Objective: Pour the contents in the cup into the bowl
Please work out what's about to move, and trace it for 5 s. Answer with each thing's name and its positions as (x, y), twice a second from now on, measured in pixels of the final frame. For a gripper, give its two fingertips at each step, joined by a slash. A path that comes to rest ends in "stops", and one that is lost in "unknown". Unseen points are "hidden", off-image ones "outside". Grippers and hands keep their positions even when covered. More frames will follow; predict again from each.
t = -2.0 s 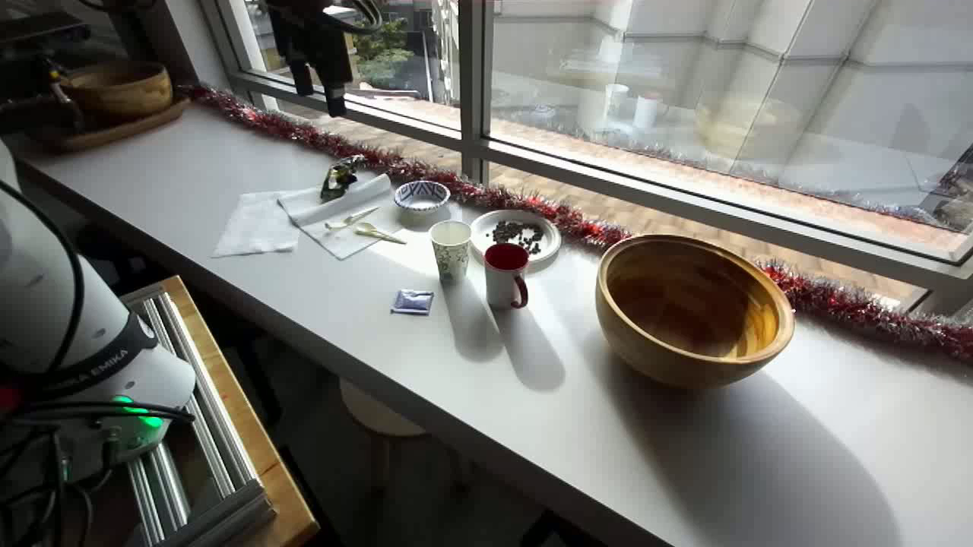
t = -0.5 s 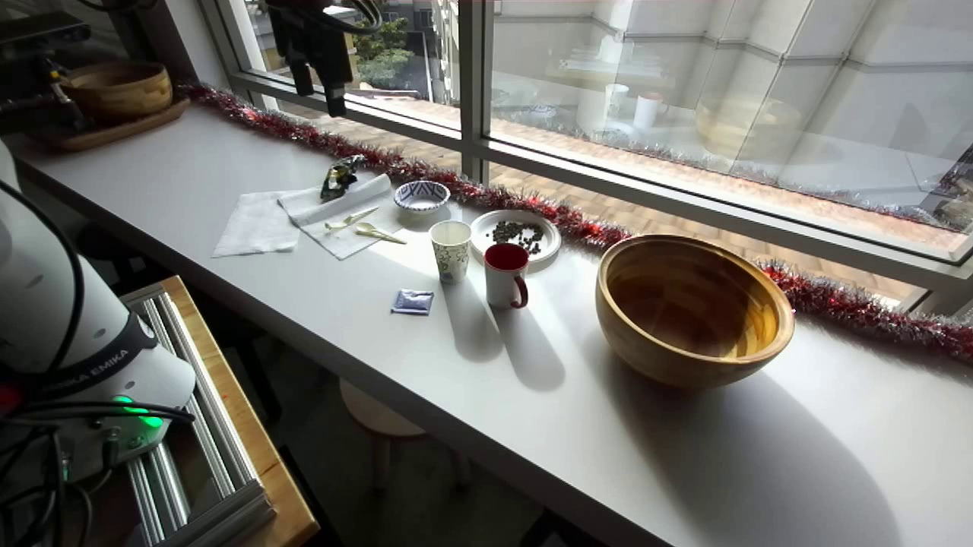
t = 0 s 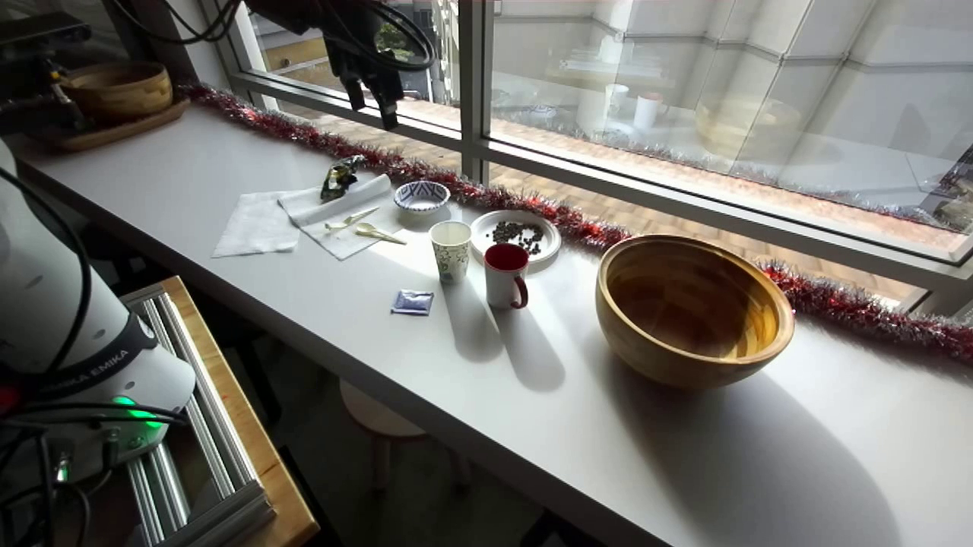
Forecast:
patterned paper cup: (452, 249) (452, 249) (452, 249) (452, 249) (452, 249) (451, 249) (449, 245) (447, 240) (437, 215) (427, 189) (417, 163)
gripper: (393, 129)/(364, 111) (429, 174)/(403, 156) (448, 207)/(427, 187) (446, 231)/(430, 210) (448, 231)/(431, 210) (450, 233)/(434, 215) (450, 240)/(444, 233) (444, 228)/(443, 227) (413, 186)/(412, 185) (405, 161)/(404, 160) (409, 149)/(408, 148)

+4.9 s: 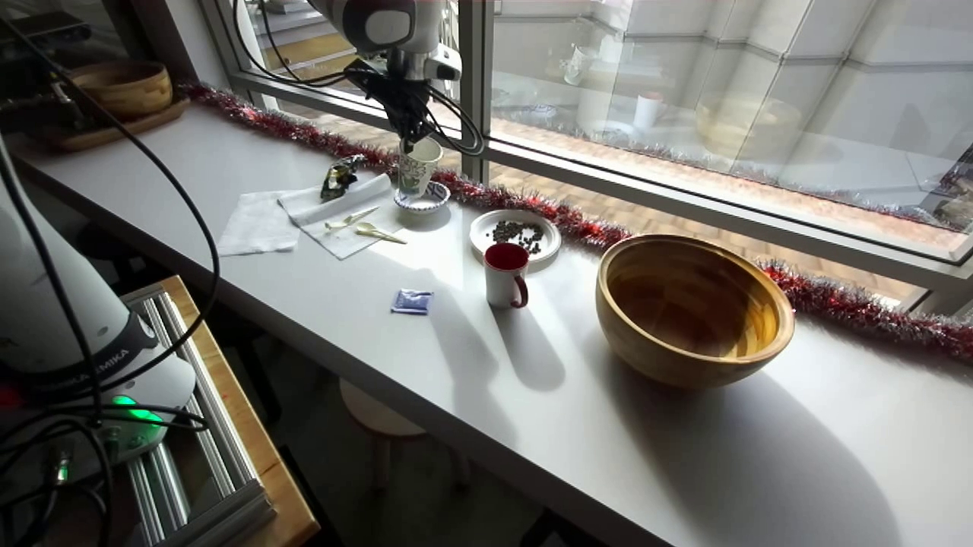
patterned paper cup: (418, 166) (410, 145) (398, 133) (393, 126) (395, 123) (395, 137) (393, 155) (398, 153) (401, 146) (400, 145) (401, 153)
gripper: (408, 153)/(407, 152) (406, 129)/(405, 127) (394, 124)/(393, 122) (393, 111)/(392, 109) (396, 114)/(396, 113) (398, 124)/(398, 123) (396, 149)/(396, 148) (406, 142)/(406, 140) (410, 136)/(410, 134) stops

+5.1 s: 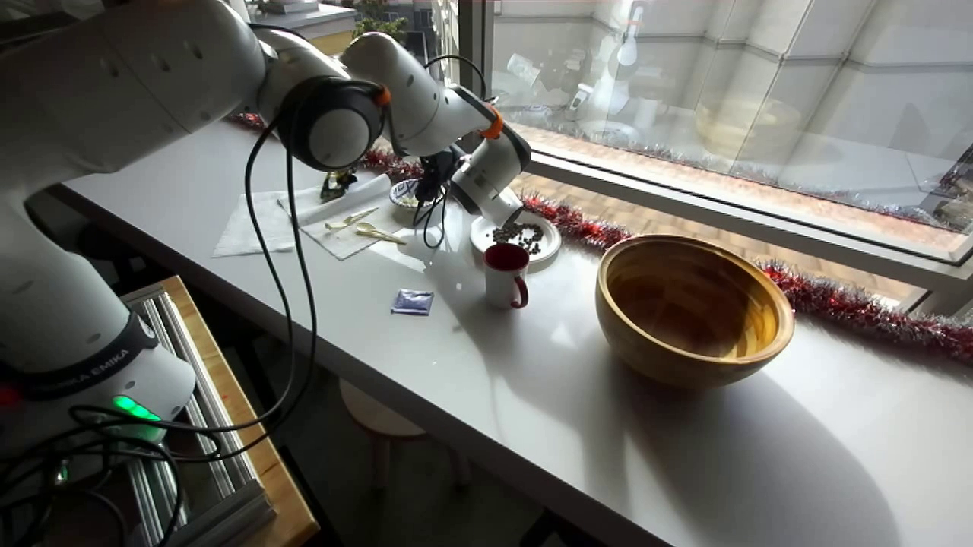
patterned paper cup: (401, 155) (401, 158) (401, 157) (398, 150) (393, 138) (367, 130) (381, 137) (395, 144) (406, 148) (417, 141) (423, 143)
gripper: (410, 131)/(411, 130) (411, 131)/(411, 130) (409, 130)/(410, 129) (409, 131)/(410, 130) (400, 128)/(401, 127) (368, 117)/(368, 115) (376, 121)/(375, 119) (393, 135)/(392, 133) (404, 138)/(404, 137) (414, 132)/(413, 131) (420, 134)/(419, 133)

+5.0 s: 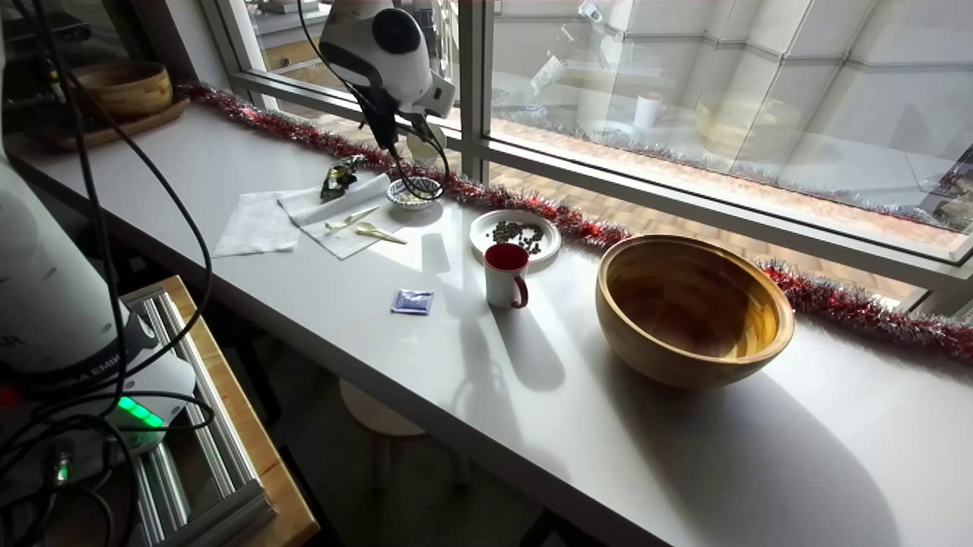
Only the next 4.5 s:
patterned paper cup: (423, 143) (419, 175) (424, 184) (431, 187) (438, 191) (450, 194) stops
gripper: (420, 134)/(419, 133) (414, 167)/(414, 165) (419, 180)/(419, 179) (431, 191)/(431, 190) (431, 180)/(431, 179) (443, 182)/(442, 182) (448, 185)/(447, 185) (452, 183)/(451, 182) (443, 175)/(430, 168) (420, 150)/(399, 140)

